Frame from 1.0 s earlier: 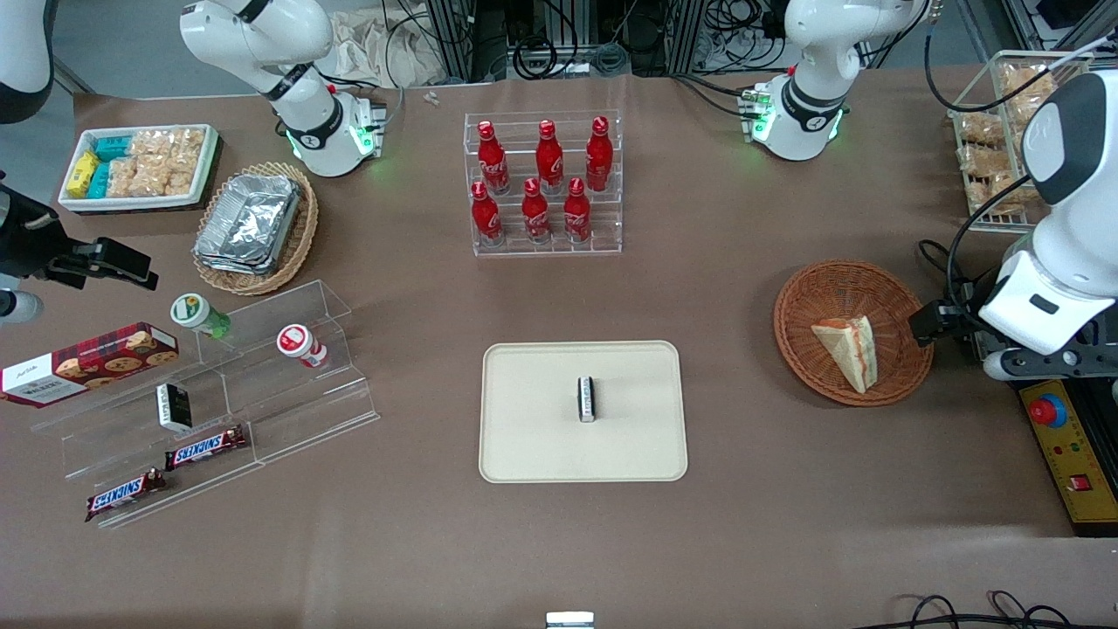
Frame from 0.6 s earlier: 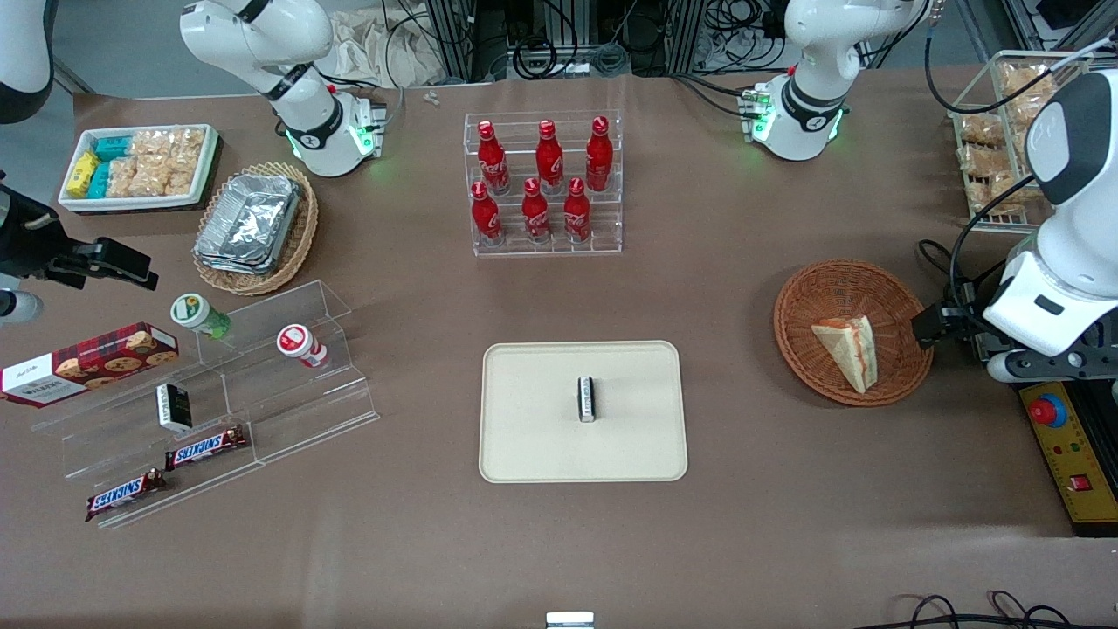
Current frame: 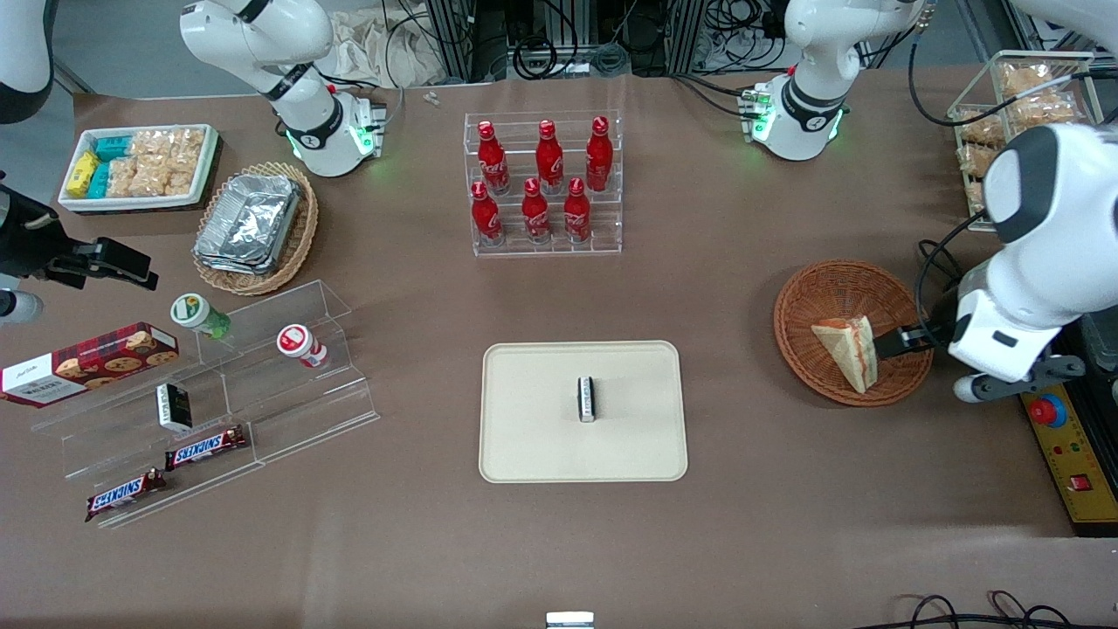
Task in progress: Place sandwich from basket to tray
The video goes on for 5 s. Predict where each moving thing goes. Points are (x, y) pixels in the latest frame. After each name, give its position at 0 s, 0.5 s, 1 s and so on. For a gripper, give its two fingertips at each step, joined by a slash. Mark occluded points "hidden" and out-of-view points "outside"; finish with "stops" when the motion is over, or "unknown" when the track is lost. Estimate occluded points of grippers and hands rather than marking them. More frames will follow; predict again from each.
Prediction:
wrapped triangular sandwich: (849, 349) (849, 349) (849, 349) (849, 349) (849, 351) (849, 352) (858, 355) (882, 362) (907, 368) (740, 401) (669, 431)
gripper: (883, 355)/(941, 340) (848, 349)/(893, 325) (850, 344)/(890, 318) (849, 344)/(886, 318) (841, 349)/(875, 323) (839, 348)/(858, 333) (848, 348)/(857, 341) (897, 331)/(906, 325) (907, 347)/(921, 344) (732, 381)/(744, 380) (662, 417)/(673, 417)

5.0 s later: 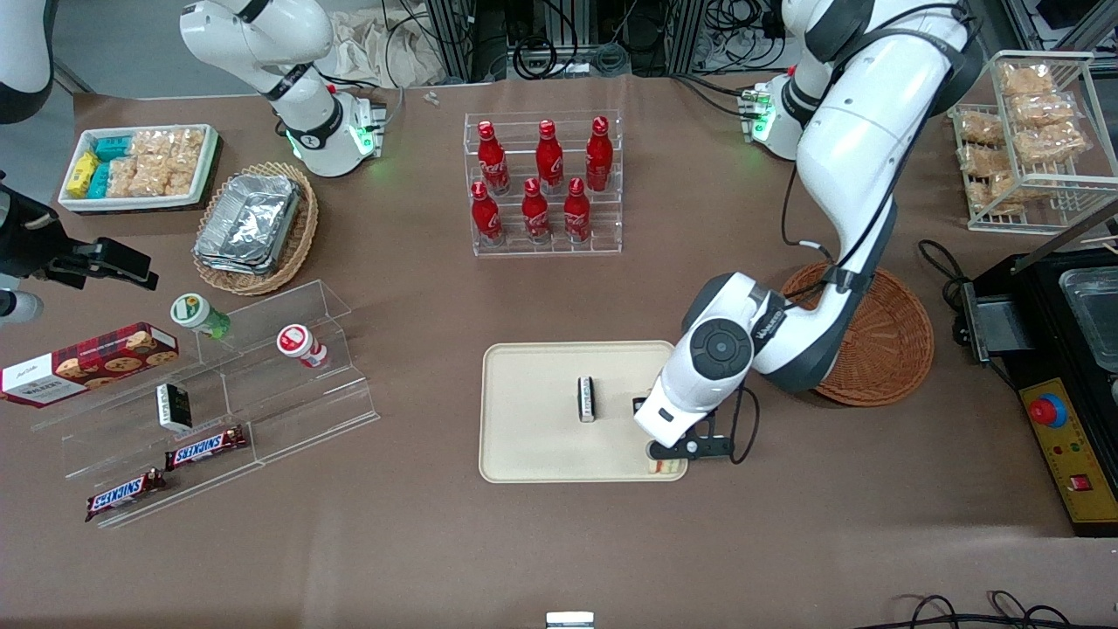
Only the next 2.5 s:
gripper: (660, 418)/(670, 418) (644, 412)/(654, 412) (640, 413)/(664, 411) (640, 419)/(691, 412) (762, 393)/(823, 379) (896, 343)/(964, 335)

